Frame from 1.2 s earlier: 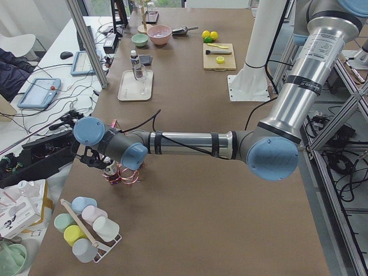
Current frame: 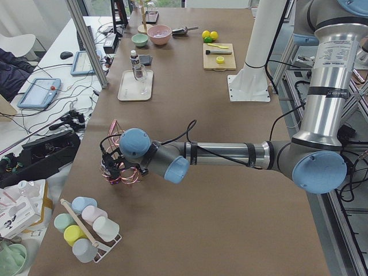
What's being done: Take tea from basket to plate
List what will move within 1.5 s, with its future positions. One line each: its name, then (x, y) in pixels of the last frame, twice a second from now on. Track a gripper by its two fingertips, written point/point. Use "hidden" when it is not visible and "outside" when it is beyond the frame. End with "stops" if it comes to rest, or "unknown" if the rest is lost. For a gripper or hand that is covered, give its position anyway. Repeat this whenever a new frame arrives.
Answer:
robot's left gripper: (141, 173)/(133, 154) (146, 191)/(143, 171) (155, 201)/(154, 181) (167, 211)/(165, 190)

